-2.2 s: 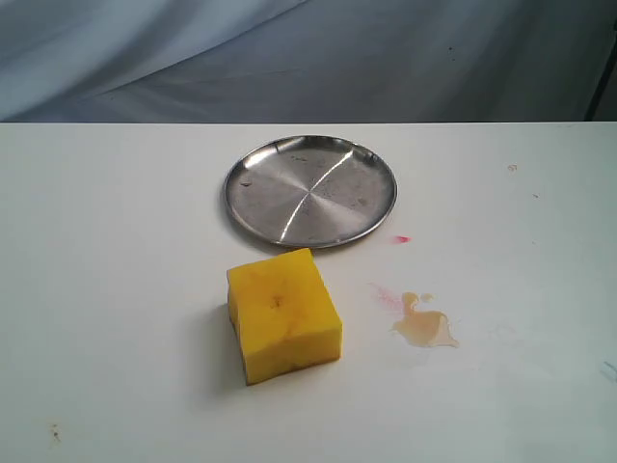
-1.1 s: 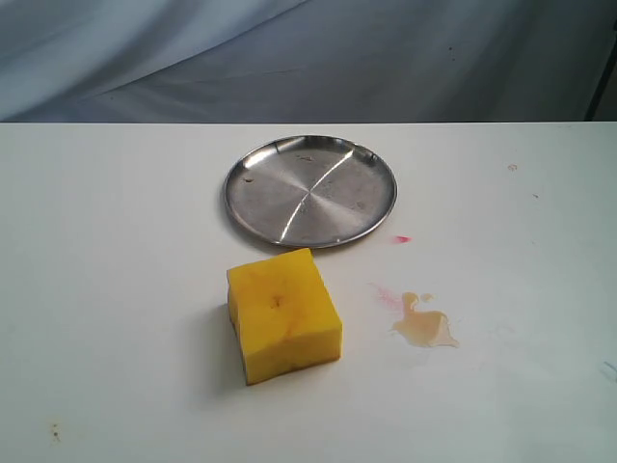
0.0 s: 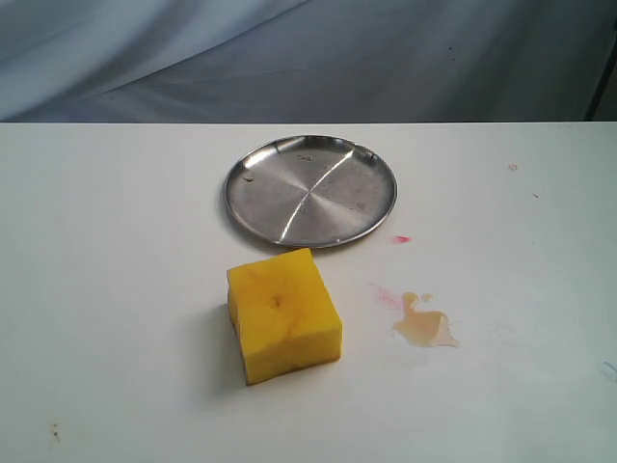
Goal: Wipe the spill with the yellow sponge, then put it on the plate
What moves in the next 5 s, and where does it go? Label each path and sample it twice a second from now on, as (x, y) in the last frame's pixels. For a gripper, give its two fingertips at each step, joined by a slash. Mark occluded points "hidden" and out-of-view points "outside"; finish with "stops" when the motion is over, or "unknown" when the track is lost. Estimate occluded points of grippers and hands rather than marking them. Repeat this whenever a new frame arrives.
yellow sponge: (284, 316) (284, 316) (284, 316) (284, 316) (284, 316) (284, 316) (284, 316) (284, 316) (300, 307) (326, 292) (412, 287)
robot's right gripper: outside outside outside outside (517, 176)/(517, 176) (367, 273)/(367, 273) (318, 255)/(346, 248) (295, 292)/(348, 276) (295, 299)/(337, 288) (316, 274)/(320, 273) (438, 255)/(441, 255)

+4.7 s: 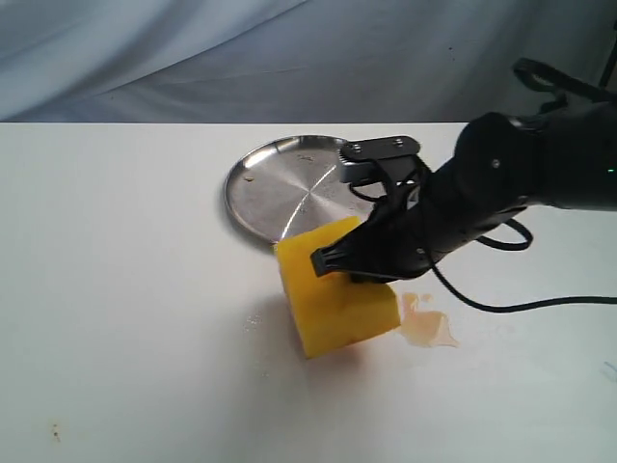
yellow sponge: (336, 287) (462, 287) (465, 305) (465, 312) (444, 316) (427, 315) (416, 312) (397, 310) (364, 310) (308, 311) (252, 312)
robot's right gripper: (351, 270)/(354, 269) (477, 275)/(480, 275) (485, 296)/(488, 297) (489, 306)/(492, 307) (468, 311)/(470, 312) (444, 316)/(447, 316) (429, 311)/(431, 311) (420, 307)/(422, 307) (382, 309)/(385, 310) (293, 311)/(295, 311) (257, 315)/(259, 315)

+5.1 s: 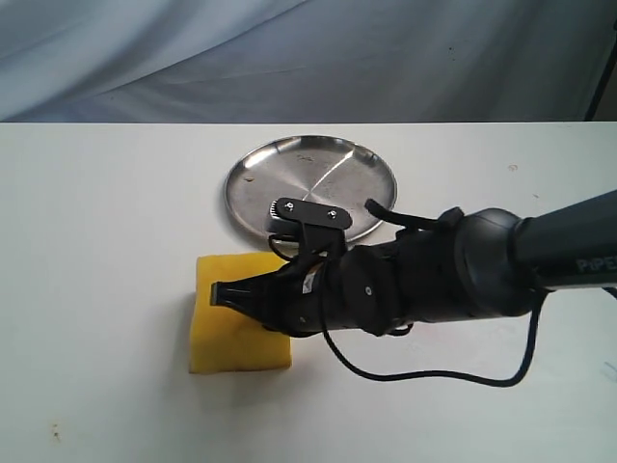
yellow sponge: (241, 313) (335, 312) (429, 312) (439, 313) (324, 316) (219, 325) (167, 318) (167, 271) (205, 215) (295, 181) (355, 172)
robot's right gripper: (268, 311)/(270, 311) (414, 305)/(416, 306) (512, 311)/(515, 312) (481, 319)/(483, 320) (351, 315)/(353, 315) (221, 324)/(223, 323) (183, 316)/(185, 316) (191, 264)/(194, 264) (217, 195)/(219, 196) (332, 173)/(334, 173) (377, 172)/(379, 173)

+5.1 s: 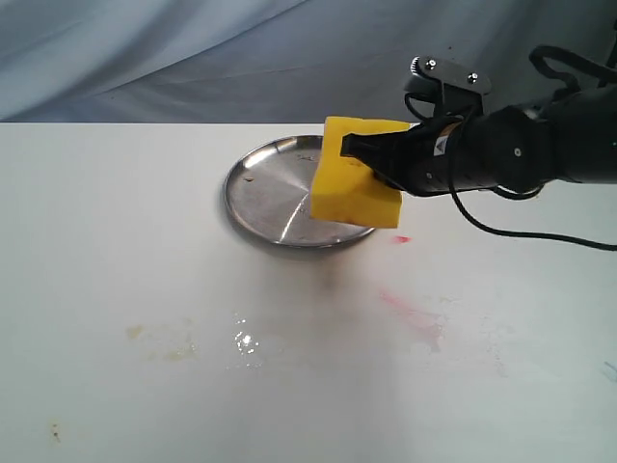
yellow sponge: (360, 173) (327, 146) (317, 157) (317, 167) (317, 177) stops
robot's right gripper: (378, 170)/(380, 171) (346, 144)/(348, 145) (336, 153)/(337, 154) (333, 170)/(338, 172) (315, 162)/(355, 174) (328, 110)/(373, 119) (470, 80)/(478, 82) (611, 21)/(611, 21) outside stops

